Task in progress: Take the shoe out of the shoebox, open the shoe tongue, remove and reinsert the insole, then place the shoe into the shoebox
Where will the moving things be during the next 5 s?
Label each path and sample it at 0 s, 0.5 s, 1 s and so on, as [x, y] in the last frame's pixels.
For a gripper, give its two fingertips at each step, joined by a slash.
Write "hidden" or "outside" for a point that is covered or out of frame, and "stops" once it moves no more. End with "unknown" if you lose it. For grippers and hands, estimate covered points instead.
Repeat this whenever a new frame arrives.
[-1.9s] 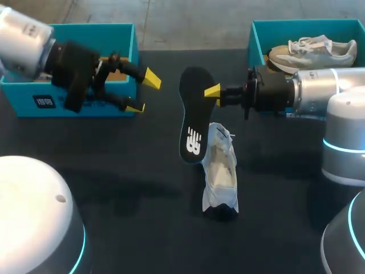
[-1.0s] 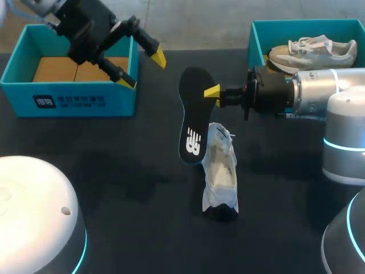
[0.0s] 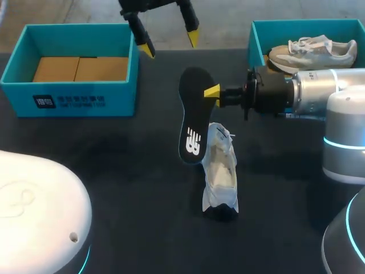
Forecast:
black insole with white logo: [196, 115] [196, 115] [196, 115] [196, 115] [196, 115] [196, 115] [196, 115] [196, 115] [195, 118] [193, 121] [192, 125]
robot's left gripper: [192, 46]/[155, 56] [207, 48]/[168, 49] [219, 49]/[179, 45] [212, 45]/[172, 47] [196, 46]/[159, 57] [183, 55]/[154, 72] [165, 57]/[150, 83] [157, 63]/[156, 92] [151, 71]/[153, 99] [154, 77]/[155, 105] [168, 83]/[169, 108]
robot's right gripper: [204, 95]/[204, 96] [204, 95]/[204, 96] [204, 95]/[204, 96] [204, 95]/[204, 96] [204, 95]/[204, 96] [204, 95]/[204, 96] [204, 95]/[204, 96] [204, 95]/[204, 96] [204, 95]/[204, 96] [204, 97]/[204, 98] [202, 105]/[202, 106]

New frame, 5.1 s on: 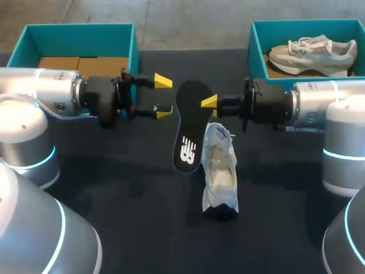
black insole with white logo: [192, 126] [190, 125] [189, 125] [189, 125] [189, 125] [189, 125] [189, 124] [189, 128] [185, 133] [182, 143] [180, 152]
robot's left gripper: [171, 86]/[171, 109] [181, 93]/[181, 110] [186, 98]/[185, 109] [187, 100]/[186, 108] [188, 103]/[187, 108] [188, 102]/[188, 107] [188, 104]/[188, 106] [189, 106]/[189, 108] [184, 111]/[184, 113] [183, 121]/[183, 123] [185, 135]/[184, 137]
robot's right gripper: [201, 105]/[201, 106] [200, 105]/[200, 106] [199, 105]/[199, 106] [198, 106]/[198, 107] [198, 105]/[198, 107] [198, 106]/[199, 107] [199, 105]/[199, 107] [200, 100]/[200, 113] [214, 97]/[217, 127] [231, 110]/[236, 140] [242, 127]/[249, 157]

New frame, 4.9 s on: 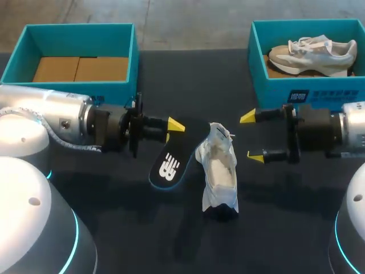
black insole with white logo: [180, 151] [180, 156] [180, 156] [183, 167] [189, 171] [196, 164] [200, 164] [203, 165] [207, 162] [209, 161] [209, 160]
robot's left gripper: [184, 131]/[183, 133] [185, 140]/[184, 142] [184, 140]/[184, 142] [187, 158]/[187, 160] [195, 163]/[194, 165] [200, 158]/[199, 160] [202, 162]/[202, 164] [204, 162]/[204, 164] [207, 160]/[207, 162] stops
robot's right gripper: [240, 123]/[247, 152] [248, 137]/[256, 166] [249, 137]/[257, 167] [254, 154]/[263, 182] [268, 153]/[279, 182] [270, 155]/[287, 183] [270, 161]/[287, 188] [266, 172]/[284, 196] [259, 182]/[279, 203] [252, 183]/[274, 203] [246, 186]/[268, 203]

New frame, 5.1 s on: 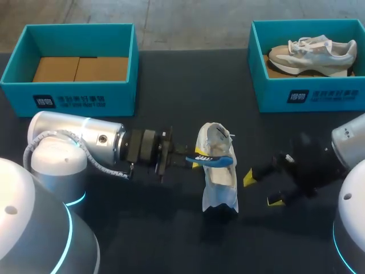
black insole with white logo: [209, 160] [211, 161] [211, 166] [205, 178] [206, 183] [207, 184] [208, 185] [209, 187] [213, 187] [215, 186] [214, 184]
robot's left gripper: [209, 160]/[208, 162] [210, 160]/[210, 162] [212, 163]/[212, 165] [209, 171]/[209, 173] [210, 173]/[209, 175] [211, 174]/[211, 176] [212, 175]/[211, 177] [211, 178]/[210, 180] [215, 178]/[215, 180] [217, 176]/[217, 178] [214, 175]/[214, 177]

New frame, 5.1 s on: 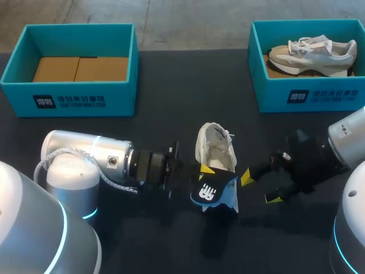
black insole with white logo: [214, 183] [217, 184] [219, 185] [220, 185] [220, 185] [220, 186] [220, 186] [221, 184] [221, 183] [221, 181] [222, 178]

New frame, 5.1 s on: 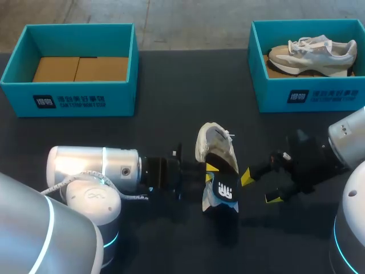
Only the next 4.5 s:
black insole with white logo: [222, 178] [223, 180] [223, 184] [224, 186] [225, 184] [227, 181] [227, 180] stops
robot's left gripper: [217, 172]/[217, 174] [218, 173]/[218, 175] [220, 168]/[219, 181] [224, 169]/[223, 182] [227, 168]/[226, 179] [230, 168]/[229, 178] [231, 173]/[231, 175] [227, 173]/[227, 175] stops

